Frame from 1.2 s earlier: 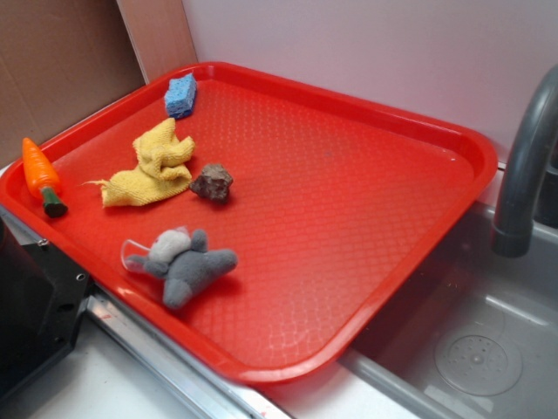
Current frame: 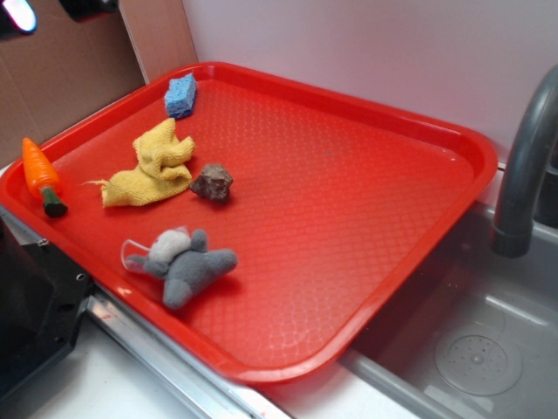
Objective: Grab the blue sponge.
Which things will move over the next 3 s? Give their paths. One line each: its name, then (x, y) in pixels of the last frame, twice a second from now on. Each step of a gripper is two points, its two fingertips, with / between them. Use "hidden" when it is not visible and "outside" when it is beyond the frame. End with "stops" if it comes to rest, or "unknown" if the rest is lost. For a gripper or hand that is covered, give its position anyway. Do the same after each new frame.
blue sponge: (180, 96) (180, 96) (182, 95) (183, 93) (191, 91) (190, 76) (186, 60)
robot's right gripper: (37, 28)/(101, 10) (94, 57)/(153, 41) (141, 80)/(194, 66) (167, 95)/(218, 86) (181, 98)/(215, 91) (175, 99)/(202, 95) (187, 54)/(215, 53)

